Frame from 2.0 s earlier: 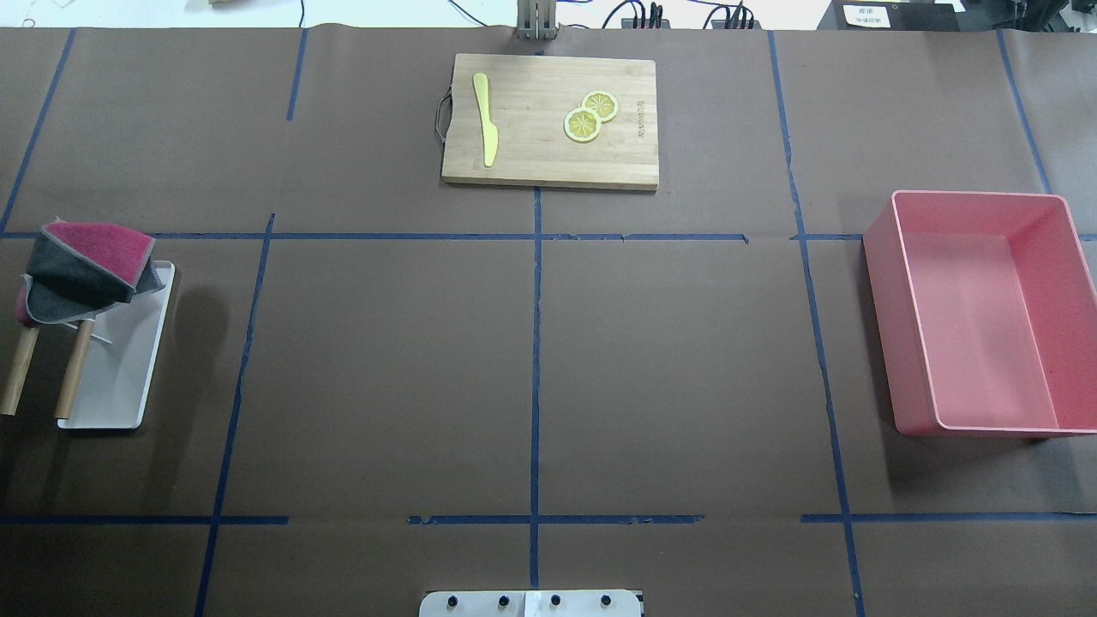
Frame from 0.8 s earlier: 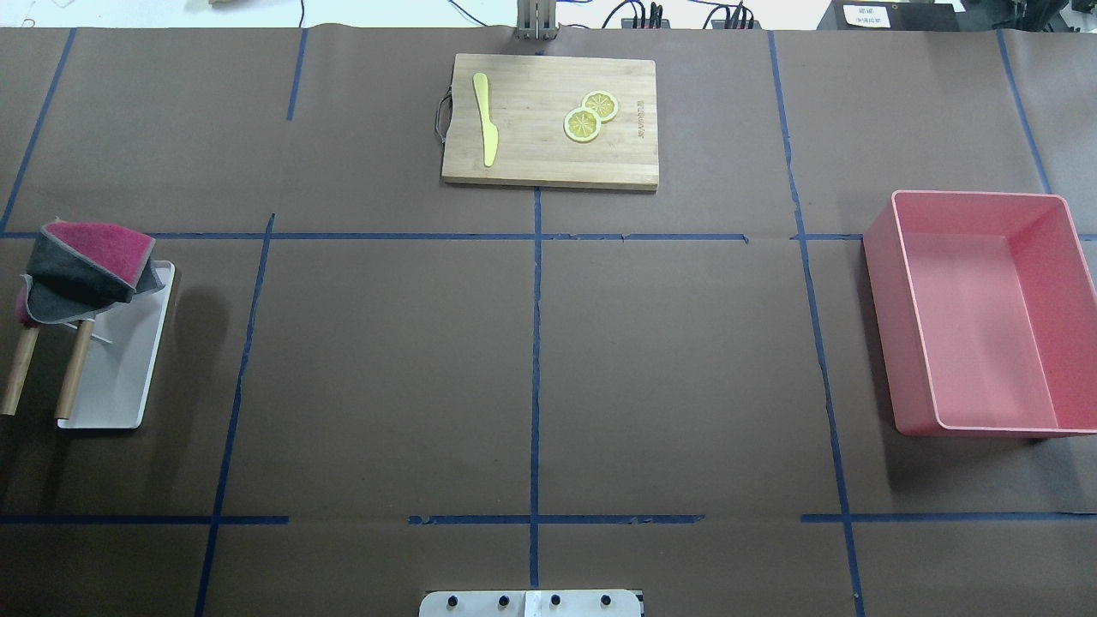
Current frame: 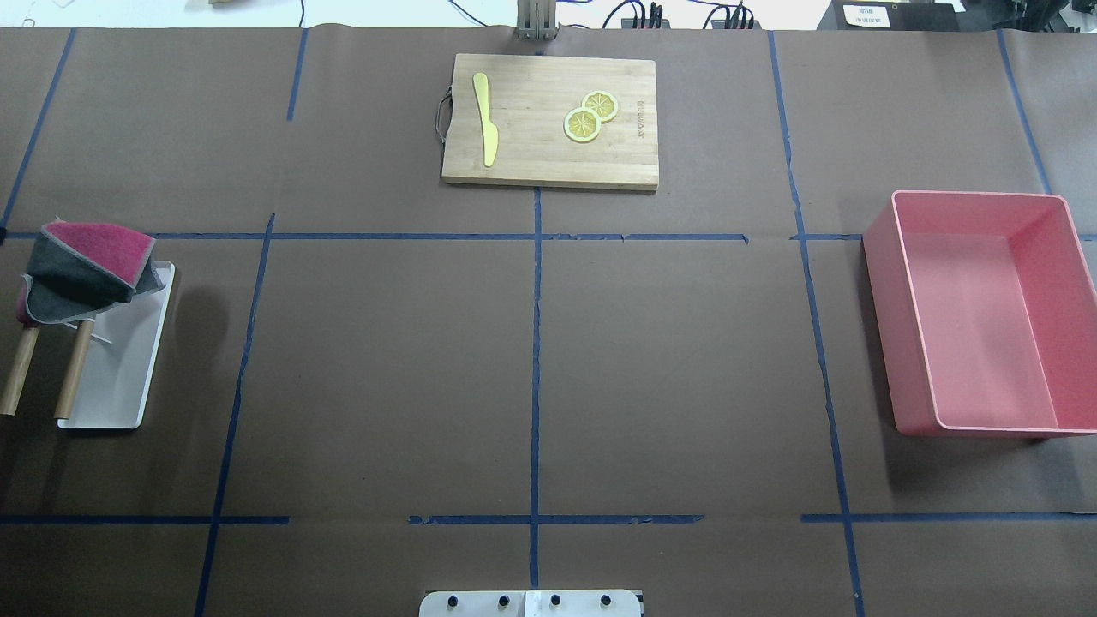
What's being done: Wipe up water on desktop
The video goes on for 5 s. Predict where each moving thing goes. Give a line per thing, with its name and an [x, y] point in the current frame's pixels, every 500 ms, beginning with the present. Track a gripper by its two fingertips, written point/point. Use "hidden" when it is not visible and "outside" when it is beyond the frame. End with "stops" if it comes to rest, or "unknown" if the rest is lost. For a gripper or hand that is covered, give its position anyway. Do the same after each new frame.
pink and grey cloth: [87, 273] [87, 273] [89, 273] [88, 269] [83, 266] [112, 221] [194, 188] [308, 199] [377, 219] [446, 245] [504, 272]
robot's left gripper: outside/[3, 236] [5, 255]/[68, 255] [31, 263]/[68, 263] [48, 262]/[52, 262] [48, 258]/[52, 258] [87, 214]/[91, 213] [159, 176]/[162, 174] [272, 185]/[275, 182] [351, 194]/[354, 190] [426, 224]/[429, 220] [487, 254]/[489, 249]
robot's right gripper: outside outside outside outside outside outside outside [946, 224]/[978, 178] [772, 218]/[804, 162] [620, 255]/[656, 190] [554, 282]/[590, 210]

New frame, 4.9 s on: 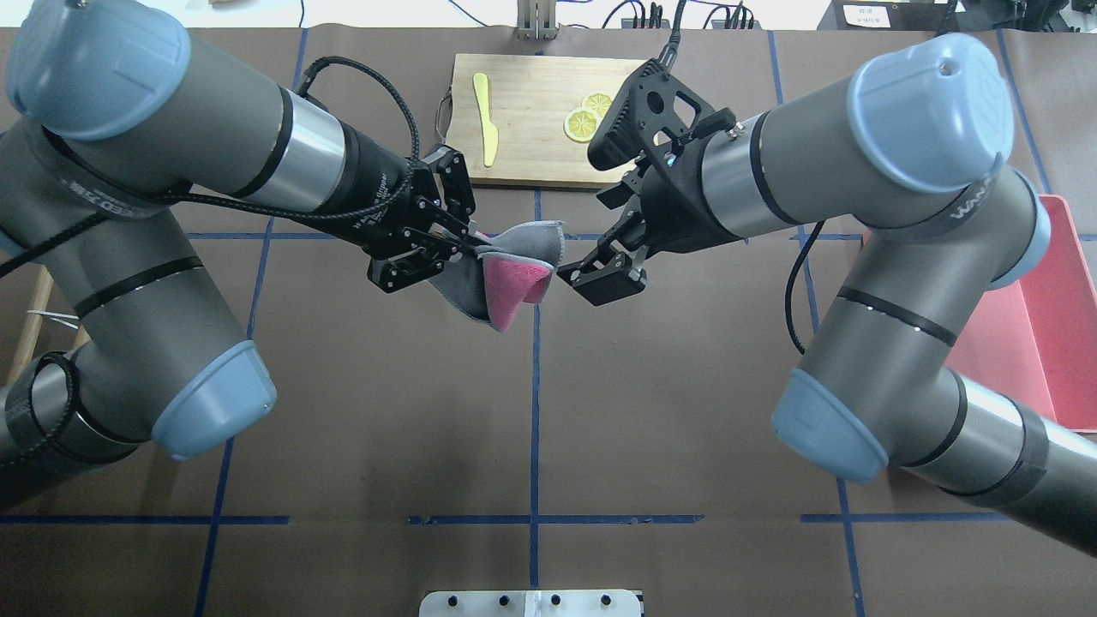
pink and grey cloth: [500, 273] [517, 271] [519, 269] [517, 270] [513, 271] [512, 274] [515, 279] [518, 285] [519, 291] [518, 291] [527, 293]
robot's left gripper: [478, 250]/[480, 246] [506, 252]/[509, 247] [504, 242]/[507, 237] [488, 216]/[490, 212] [487, 210]/[489, 205] [504, 248]/[506, 243] [511, 258]/[512, 253] [515, 257]/[516, 252] [517, 256]/[518, 251] [518, 265]/[524, 240] [471, 264]/[501, 171]
robot's right gripper: [565, 276]/[600, 205] [536, 299]/[572, 226] [536, 310]/[571, 235] [535, 315]/[571, 241] [531, 323]/[567, 249] [528, 325]/[565, 250] [532, 326]/[568, 252] [531, 326]/[564, 257] [532, 313]/[549, 277] [539, 300]/[541, 296] [551, 303]/[553, 299]

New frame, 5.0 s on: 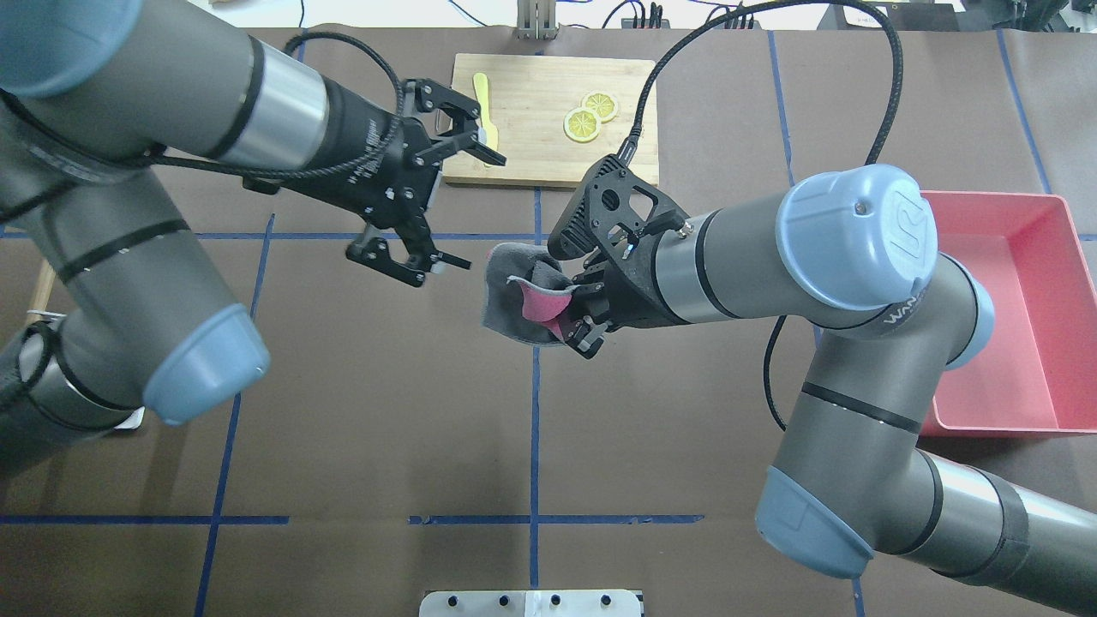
pink and grey cloth: [528, 293] [594, 280] [649, 284] [675, 322] [684, 349] [663, 372] [615, 393] [616, 376] [657, 355] [729, 356] [731, 363]
robot's left gripper: [465, 261]/[496, 168] [319, 216]/[373, 145] [183, 196]/[257, 180] outside/[67, 247] outside outside outside outside stops
robot's right gripper: [553, 304]/[555, 300] [619, 291]/[621, 287] [661, 284]/[664, 282] [689, 320]/[693, 319] [699, 328]/[703, 328] [672, 363]/[676, 363] [619, 380]/[623, 380] [598, 366]/[601, 366] [671, 346]/[674, 346] [753, 349]/[756, 348] [746, 356]/[749, 355]

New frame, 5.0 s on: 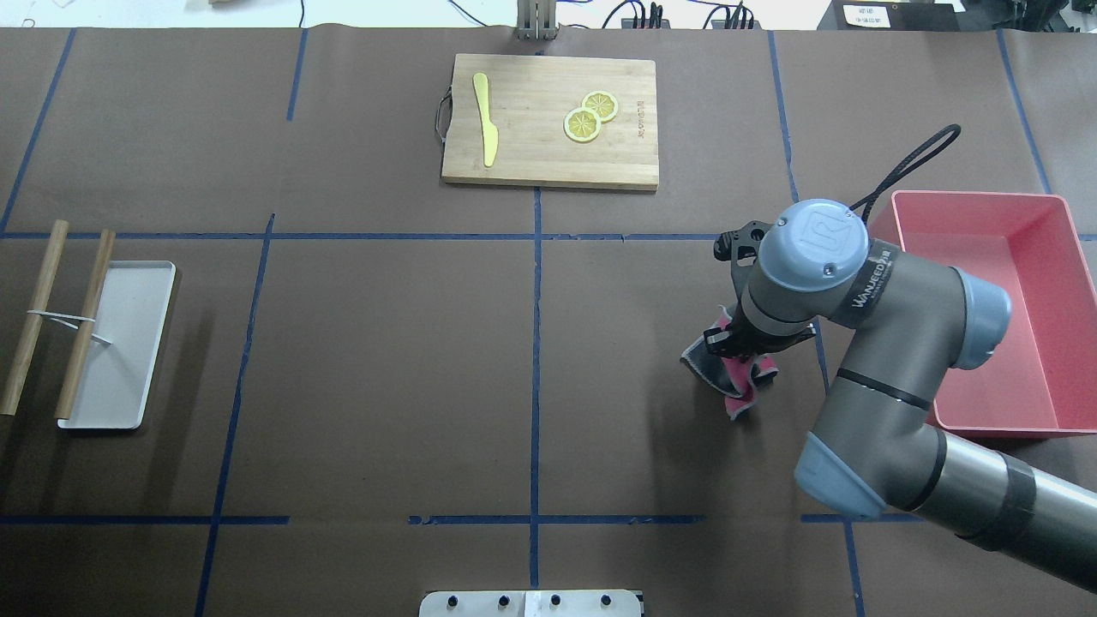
pink and grey cloth: [730, 363] [618, 379] [584, 385] [580, 383] [648, 356] [716, 329] [851, 257] [1012, 238] [1059, 261] [1031, 294] [983, 334]
robot's right gripper: [741, 356]/[745, 356] [628, 360]/[631, 360] [550, 374]/[554, 374] [586, 373]/[590, 373] [664, 351]/[668, 351] [730, 326]/[733, 326] [858, 253]/[862, 253] [1053, 226]/[1057, 225] outside [1091, 270]/outside [1094, 279]/outside

